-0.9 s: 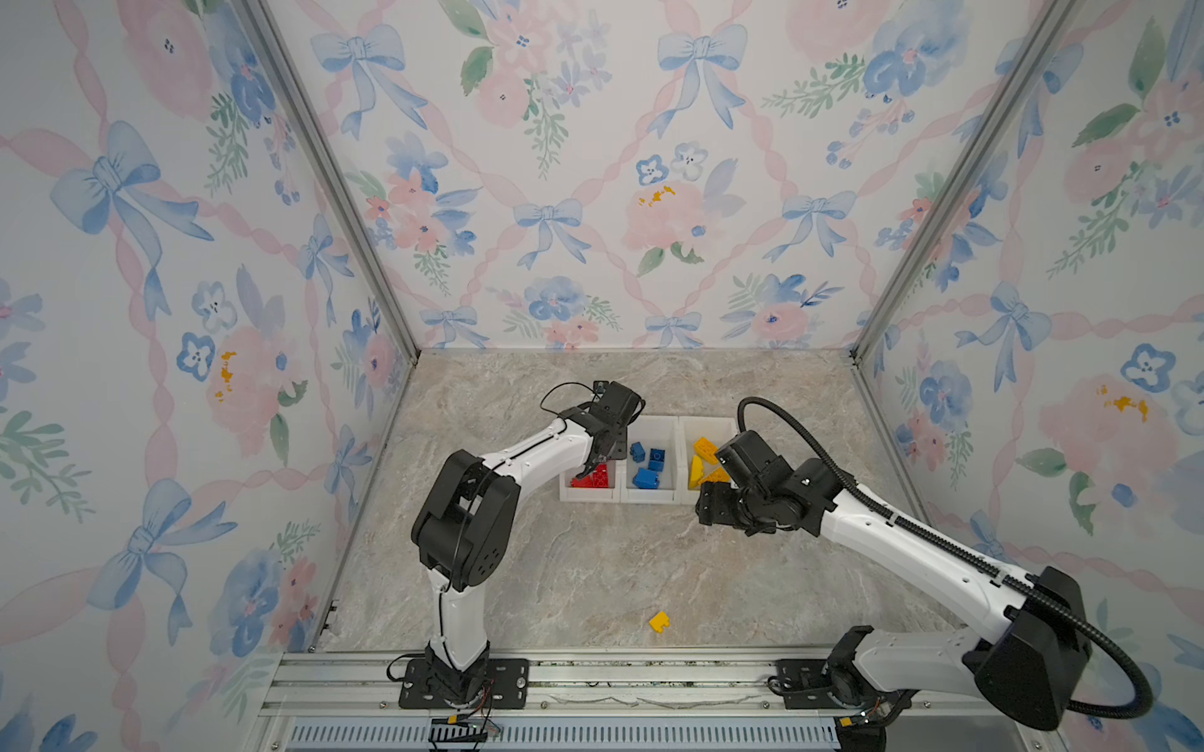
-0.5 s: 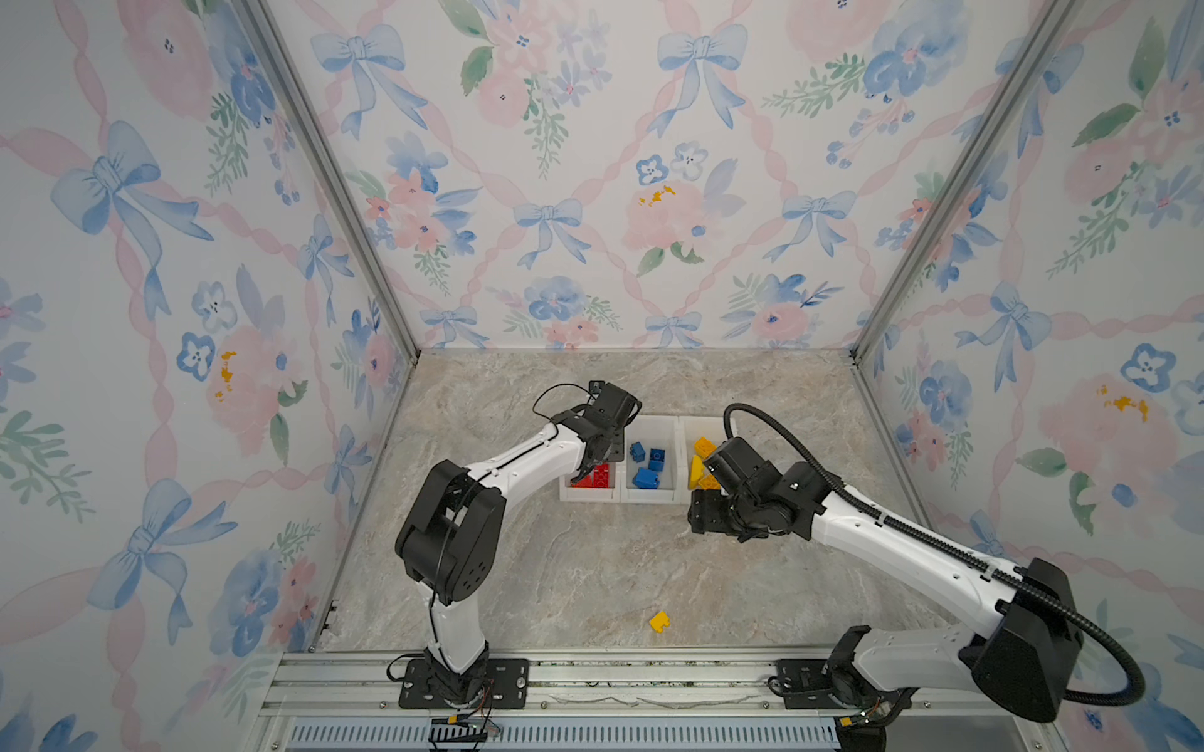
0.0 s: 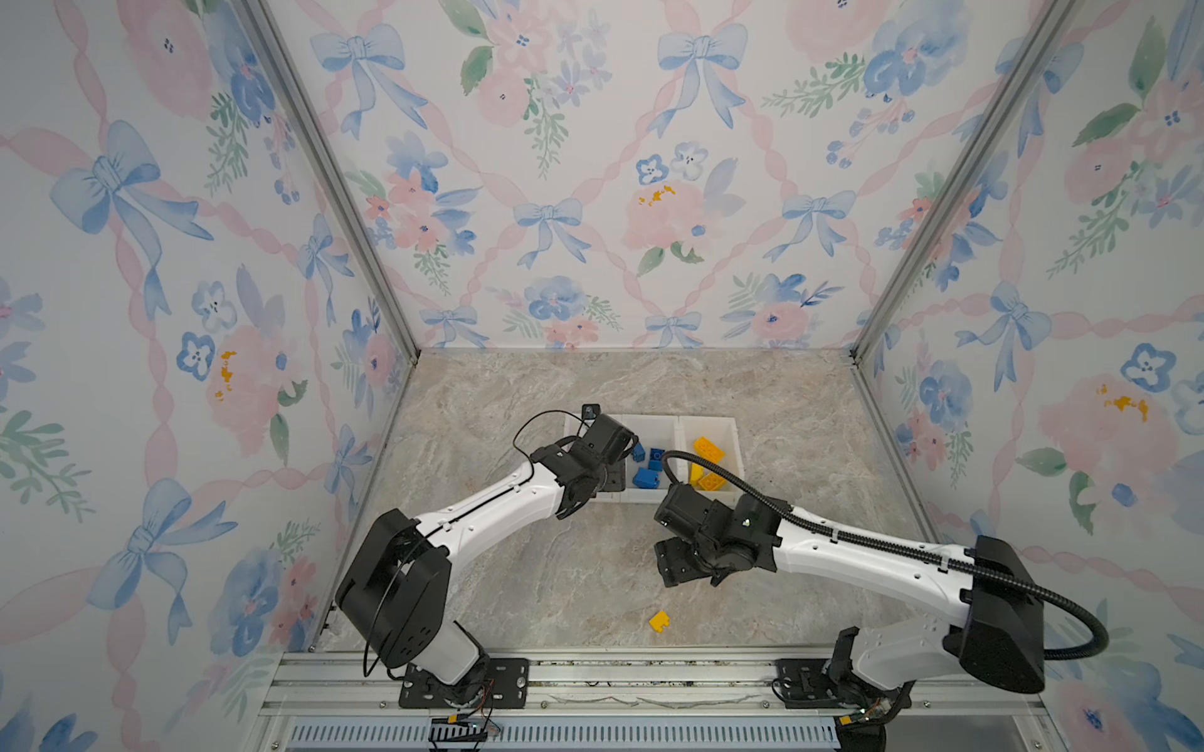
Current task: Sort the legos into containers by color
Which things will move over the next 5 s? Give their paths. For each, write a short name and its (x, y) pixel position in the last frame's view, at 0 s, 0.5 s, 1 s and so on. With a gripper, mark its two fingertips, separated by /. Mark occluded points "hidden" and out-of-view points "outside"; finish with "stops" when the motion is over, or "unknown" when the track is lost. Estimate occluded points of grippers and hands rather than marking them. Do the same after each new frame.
small yellow lego brick: (658, 620) hidden hidden hidden hidden hidden hidden hidden hidden (690, 451) (690, 451)
robot's left gripper: (585, 474)/(617, 469) (563, 504)/(599, 497) (555, 515)/(592, 506) (556, 515)/(592, 506) (556, 515)/(592, 506) (557, 513)/(595, 504) (562, 512)/(601, 502) (565, 510)/(604, 501) (565, 510)/(604, 501) (549, 489)/(595, 481) (510, 472)/(556, 466)
robot's right gripper: (660, 569)/(700, 559) (645, 625)/(678, 598) (643, 635)/(669, 612) (645, 631)/(667, 613) (651, 626)/(665, 615) (666, 567)/(681, 560) (706, 479)/(721, 478) (695, 448)/(709, 448) (686, 445)/(710, 445) (693, 442)/(731, 441) (729, 455)/(774, 451)

